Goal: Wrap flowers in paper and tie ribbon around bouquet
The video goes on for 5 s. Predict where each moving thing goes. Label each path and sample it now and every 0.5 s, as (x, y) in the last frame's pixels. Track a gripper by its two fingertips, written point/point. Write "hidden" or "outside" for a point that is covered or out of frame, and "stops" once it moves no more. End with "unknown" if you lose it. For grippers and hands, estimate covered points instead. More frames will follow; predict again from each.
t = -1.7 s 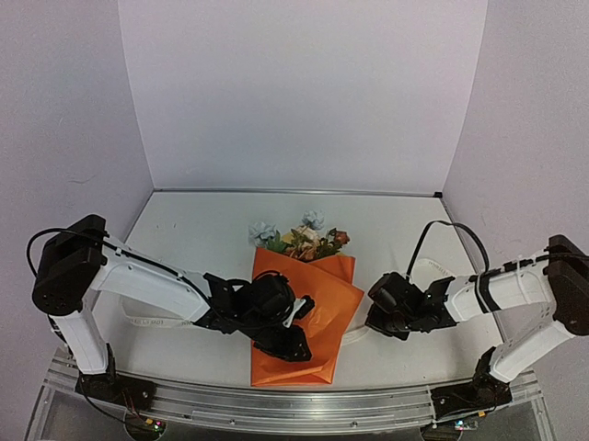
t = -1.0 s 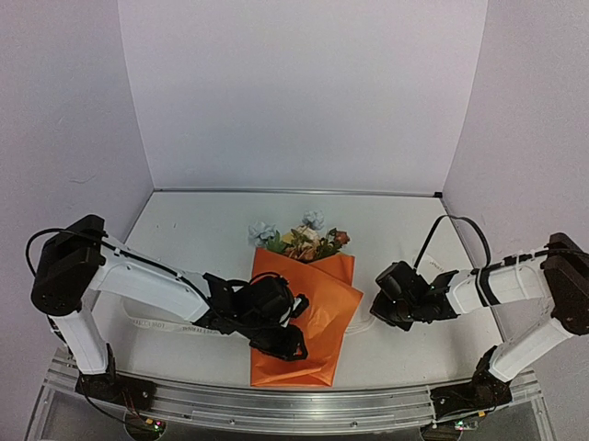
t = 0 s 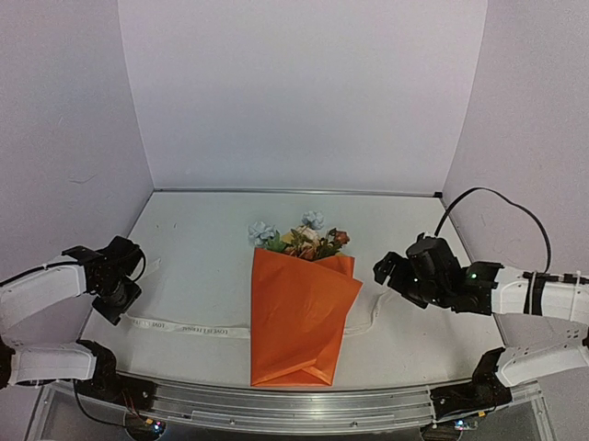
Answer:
cream printed ribbon: (285, 323) (285, 323) (287, 319) (289, 313) (289, 314) (283, 303) (283, 303) (276, 302) (279, 311) (281, 304) (281, 304)
left gripper: (141, 291)/(116, 324) (135, 302)/(123, 316) (132, 284)/(127, 289) (135, 249)/(130, 253) (143, 252)/(139, 256) (139, 258)/(136, 262) (150, 238)/(147, 243) (211, 251)/(208, 256) (236, 282)/(234, 286) (196, 268)/(194, 272) (151, 254)/(148, 258)
right gripper: (377, 280)/(421, 308) (396, 271)/(438, 303) (400, 267)/(436, 297) (395, 267)/(421, 289) (403, 268)/(417, 281) (413, 231)/(418, 236) (431, 264)/(436, 270) (377, 298)/(381, 302) (335, 311)/(338, 316) (344, 295)/(347, 299) (396, 296)/(401, 302)

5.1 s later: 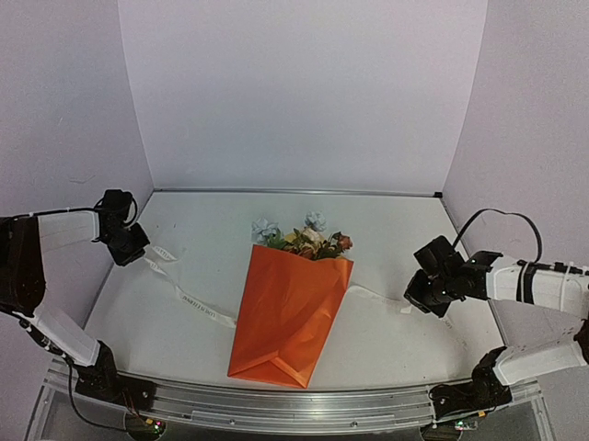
cream printed ribbon: (282, 305) (284, 306) (292, 307) (314, 306) (320, 318) (306, 317) (302, 318) stops
left gripper: (145, 253)/(142, 256) (127, 236)/(123, 241) (163, 222)/(160, 226) (279, 247)/(278, 251) (344, 313)/(343, 318) (325, 292)/(322, 298) (299, 280)/(290, 291) (272, 268)/(257, 283) (275, 281)/(256, 290) (279, 290)/(261, 294) (276, 287)/(268, 291)
right gripper: (405, 298)/(410, 303) (437, 300)/(442, 304) (437, 289)/(440, 293) (400, 267)/(404, 272) (384, 251)/(387, 256) (342, 236)/(345, 241) (312, 260)/(316, 265) (283, 283)/(287, 289) (322, 311)/(334, 322) (337, 324)/(350, 337) (338, 327)/(350, 341)

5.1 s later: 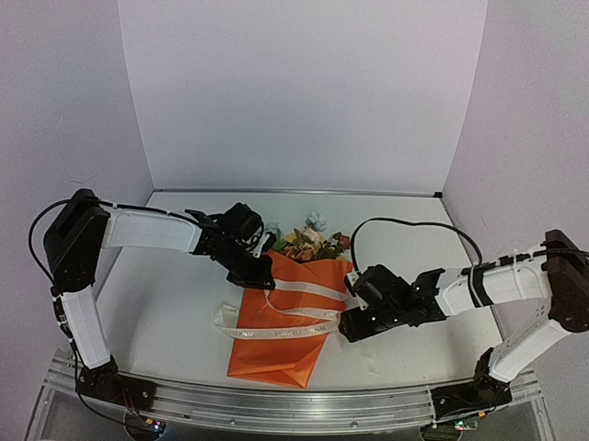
cream printed ribbon: (298, 320) (298, 315) (297, 308) (295, 298) (291, 289) stops
left gripper: (274, 286)/(270, 289) (272, 273)/(269, 278) (266, 262)/(264, 267) (257, 251)/(255, 257) (257, 242)/(256, 247) (261, 234)/(260, 238) (266, 220)/(265, 224) (266, 218)/(265, 221) stops
right gripper: (339, 328)/(350, 342) (341, 329)/(350, 342) (346, 309)/(352, 320) (353, 275)/(355, 281) (331, 240)/(331, 246) (329, 241)/(329, 246) (327, 238)/(326, 244) (319, 254)/(319, 259) (327, 267)/(327, 272) (328, 265)/(328, 269) (323, 257)/(323, 261)

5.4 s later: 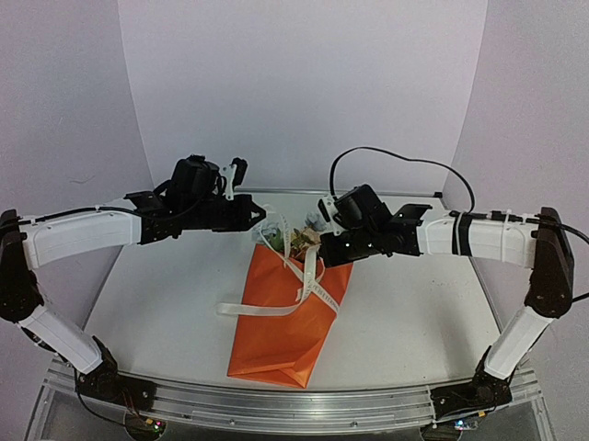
cream printed ribbon: (292, 284) (287, 285) (286, 289) (289, 294) (290, 299) (290, 303) (290, 304) (291, 305) (293, 306) (294, 301) (294, 293)
left gripper: (267, 212)/(266, 216) (266, 212)/(265, 215) (263, 215)/(262, 219) (264, 219)/(263, 223) (265, 226)/(265, 229) (267, 232)/(266, 235) (267, 233)/(266, 237) (267, 233)/(266, 237) (266, 233)/(265, 236) (245, 238)/(244, 242) (211, 248)/(209, 253)
right gripper: (318, 250)/(319, 255) (298, 250)/(300, 255) (296, 261)/(297, 266) (305, 273)/(306, 278) (316, 280)/(324, 287) (323, 291)/(338, 299) (317, 320)/(332, 326) (321, 331)/(331, 336) (332, 331)/(337, 335) (362, 319)/(365, 323) (404, 299)/(408, 303)

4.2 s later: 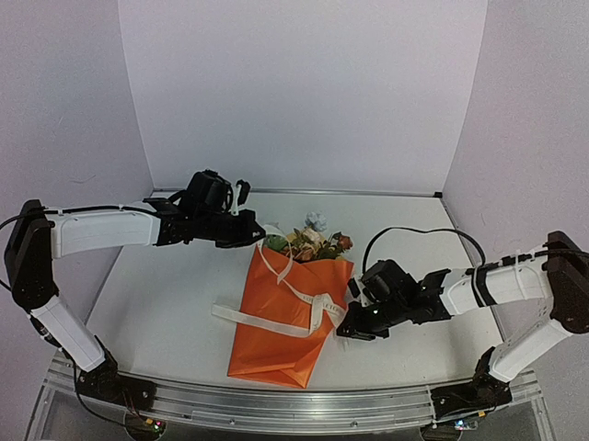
orange paper-wrapped bouquet: (290, 302) (288, 299) (286, 296) (286, 289) (288, 285) (293, 287) stops
cream printed ribbon: (294, 306) (294, 298) (294, 290) (294, 290) (294, 291) (300, 297) (304, 302) stops
left gripper: (266, 232)/(265, 236) (232, 242)/(230, 247) (199, 252)/(196, 257) (181, 269)/(178, 274) (169, 281)/(164, 287) (176, 267)/(158, 286) (194, 261)/(168, 287) (234, 277)/(215, 293) (243, 290)/(231, 305) (248, 298)/(241, 311) (242, 291)/(238, 297)
right gripper: (336, 331)/(339, 334) (379, 311)/(382, 315) (420, 292)/(424, 296) (441, 285)/(445, 290) (458, 279)/(461, 285) (442, 267)/(463, 289) (423, 263)/(456, 296) (400, 278)/(432, 306) (395, 281)/(426, 310) (387, 287)/(414, 317) (366, 301)/(387, 332)

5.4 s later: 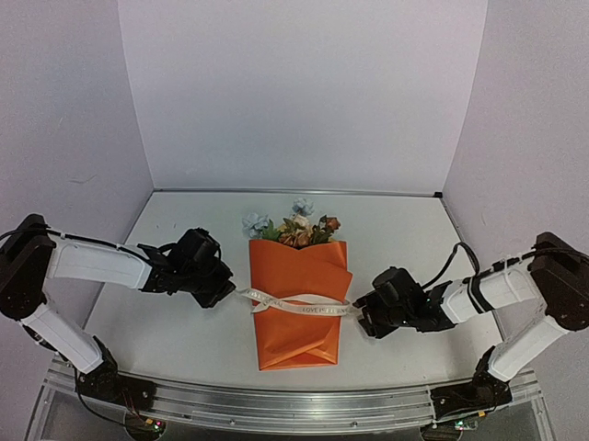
cream printed ribbon: (298, 304) (294, 301) (291, 297) (287, 296) (284, 302) (284, 306) stops
left gripper: (236, 287)/(233, 290) (212, 289)/(210, 292) (189, 291)/(187, 294) (164, 290)/(161, 294) (148, 297)/(145, 300) (144, 294)/(141, 300) (149, 275)/(141, 292) (185, 265)/(177, 287) (232, 290)/(223, 316) (247, 291)/(240, 319) (254, 297)/(248, 322)
right gripper: (353, 304)/(369, 335) (371, 298)/(382, 319) (389, 292)/(395, 304) (413, 290)/(416, 295) (428, 293)/(430, 298) (429, 298)/(434, 306) (418, 295)/(440, 324) (384, 296)/(411, 335) (368, 311)/(387, 350) (365, 322)/(377, 354) (363, 329)/(373, 351)

